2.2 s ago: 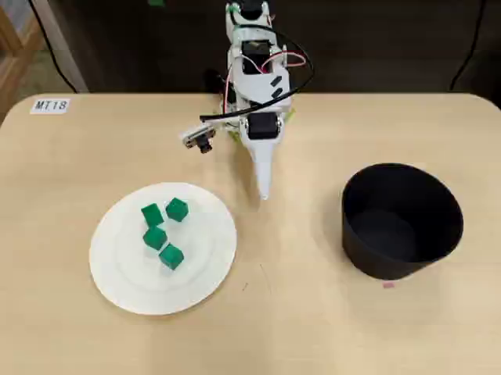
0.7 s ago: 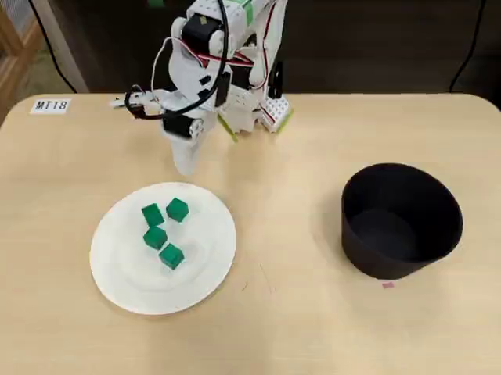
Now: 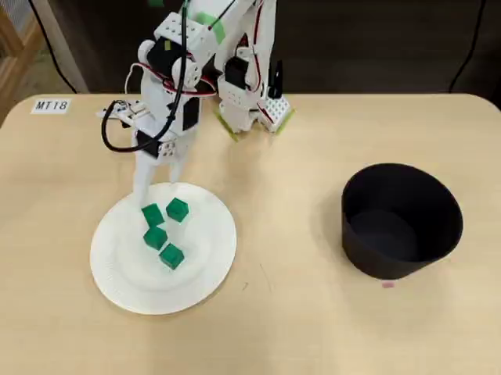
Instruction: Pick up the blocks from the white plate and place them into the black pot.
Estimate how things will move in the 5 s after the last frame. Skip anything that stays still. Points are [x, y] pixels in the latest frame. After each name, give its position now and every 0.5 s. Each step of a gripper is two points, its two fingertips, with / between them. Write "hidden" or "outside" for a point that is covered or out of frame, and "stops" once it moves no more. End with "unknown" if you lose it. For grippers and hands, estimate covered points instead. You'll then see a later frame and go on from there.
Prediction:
green cube: [153, 215] [153, 215] [153, 216] [153, 216] [150, 221] [319, 193] [376, 206] [395, 230] [410, 250] stops
gripper: [172, 181]/[142, 201] [162, 195]/[131, 215] [166, 207]/[136, 229] [160, 219]/[149, 225] [146, 223]/[135, 227] [326, 207]/[331, 211] [413, 192]/[426, 194] [403, 217]/[415, 220] [389, 215]/[405, 220] [262, 212]/[262, 212] [205, 222]/[205, 222]

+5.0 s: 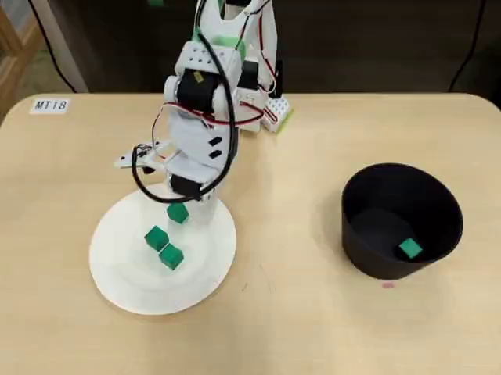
green cube: [171, 256] [171, 256] [171, 258] [171, 258] [170, 256] [168, 252] [225, 226] [298, 203] [356, 193] [396, 201] [380, 234]
gripper: [205, 222]/[205, 222] [189, 217]/[174, 232] [193, 226]/[171, 247] [189, 240]/[165, 262] [184, 255]/[174, 264] [174, 260]/[165, 267] [214, 234]/[206, 242] [379, 174]/[384, 180] [415, 156]/[423, 161] [410, 190]/[417, 195] [398, 198]/[400, 200]

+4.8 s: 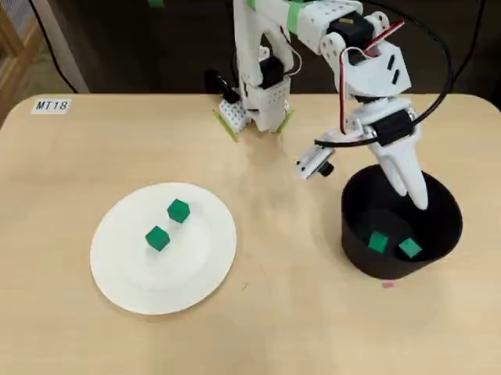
green cube: [378, 243] [381, 224] [382, 219] stops
green cube: [157, 238] [157, 238] [157, 238] [157, 238] [157, 238] [157, 239] [154, 243] [146, 247] [238, 238] [388, 187] [398, 199]
gripper: [404, 196]/[423, 210] [296, 209]/[296, 209] [174, 189]/[174, 189] [155, 212]/[153, 214] [162, 215]/[139, 237] [162, 231]/[141, 254] [161, 238]/[142, 259] [153, 245]/[145, 254] [226, 248]/[221, 256] [394, 188]/[405, 194] [399, 202]/[409, 206]

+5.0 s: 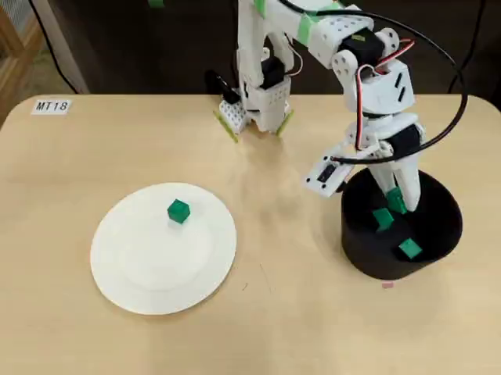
green cube: [398, 200] [377, 245] stops
green cube: [179, 211] [179, 211] [179, 211] [179, 211] [179, 211] [179, 211] [180, 209] [210, 205] [282, 200] [353, 195] [402, 179]
gripper: [399, 202]/[410, 206] [388, 201]/[389, 201] [190, 188]/[190, 188] [176, 193]/[176, 193] [178, 188]/[155, 205] [186, 188]/[158, 215] [185, 193]/[160, 220] [184, 203]/[177, 211] [171, 215]/[163, 220] [345, 201]/[351, 204] [400, 183]/[409, 184]

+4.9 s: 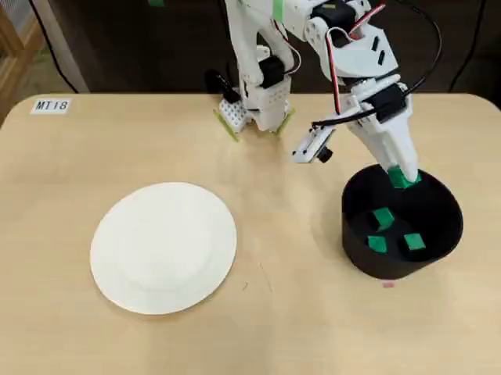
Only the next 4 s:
green cube: [413, 243] [413, 242] [408, 233] stops
green cube: [377, 245] [375, 245] [362, 244] stops
green cube: [404, 175] [398, 197] [393, 256] [391, 259] stops
gripper: [399, 179]/[409, 180] [396, 191]/[406, 191] [382, 199]/[383, 199] [240, 221]/[240, 221] [247, 197]/[247, 197] [255, 198]/[255, 198] stops

